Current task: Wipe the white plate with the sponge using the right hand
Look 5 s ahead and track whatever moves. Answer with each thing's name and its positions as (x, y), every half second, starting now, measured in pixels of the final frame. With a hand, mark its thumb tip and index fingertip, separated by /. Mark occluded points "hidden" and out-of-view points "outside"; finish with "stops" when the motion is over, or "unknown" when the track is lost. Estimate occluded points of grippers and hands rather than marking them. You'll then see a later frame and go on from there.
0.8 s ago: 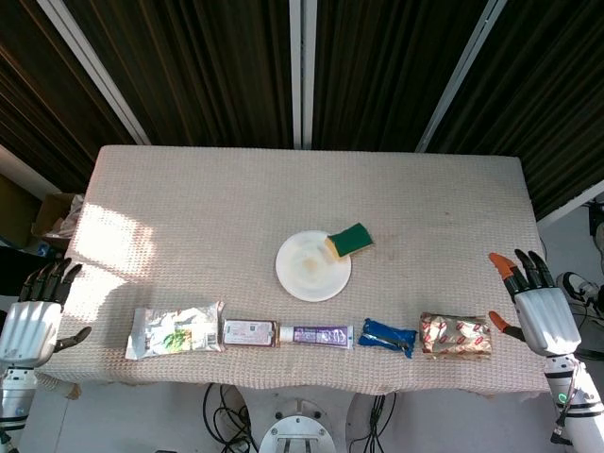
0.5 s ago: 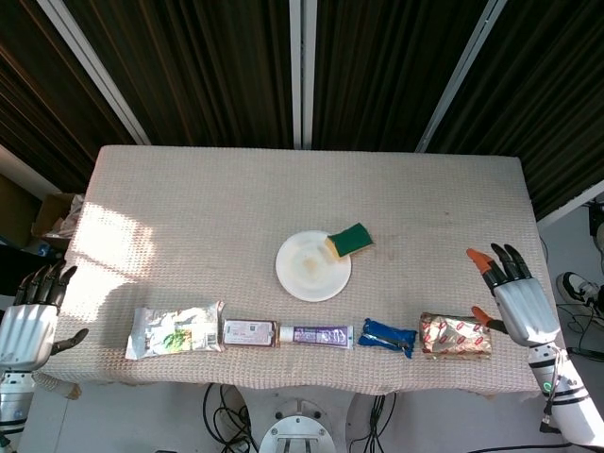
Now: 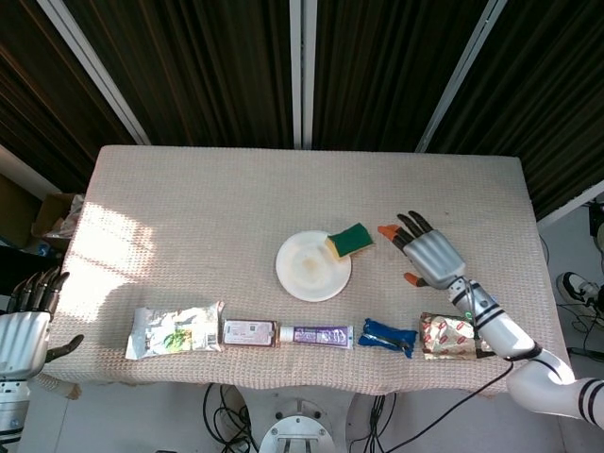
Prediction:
green and yellow sponge: (349, 242) (349, 242) (349, 242) (351, 241) (343, 237) (328, 246) (317, 252) (319, 251) (318, 259) stops
left robot hand: (82, 336)/(68, 274) (78, 337)/(62, 274) (78, 337)/(62, 274) (78, 337)/(62, 274) (81, 337)/(65, 274) (77, 342)/(61, 279) (75, 345)/(59, 283) stops
right robot hand: (405, 275)/(379, 228) (364, 254)/(337, 221) (366, 252)/(343, 223) (363, 246)/(346, 222) (353, 245)/(334, 225) (337, 252)/(319, 232) (325, 256)/(309, 237) (328, 253)/(312, 234) (327, 260)/(311, 241) (330, 259)/(313, 241) (330, 254)/(314, 242)

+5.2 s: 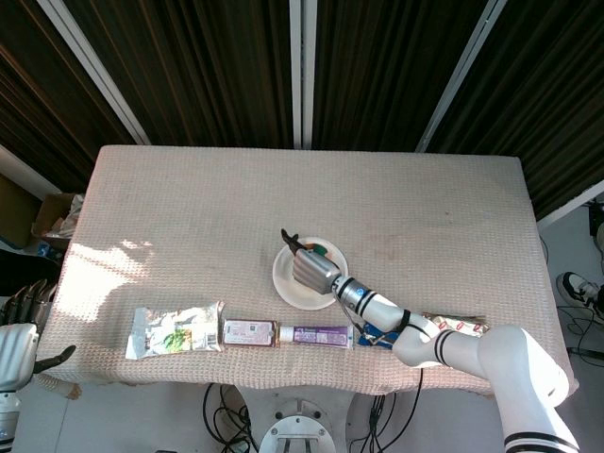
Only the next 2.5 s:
green and yellow sponge: (312, 263) (319, 252) (329, 242) (373, 249) stops
left robot hand: (75, 347)/(57, 286) (74, 347)/(57, 286) (73, 348)/(56, 287) (81, 342)/(63, 279) stops
right robot hand: (328, 257)/(312, 246) (332, 249)/(317, 233) (342, 240)/(327, 226) (379, 258)/(360, 235) (414, 262)/(394, 218) (456, 260)/(446, 209)

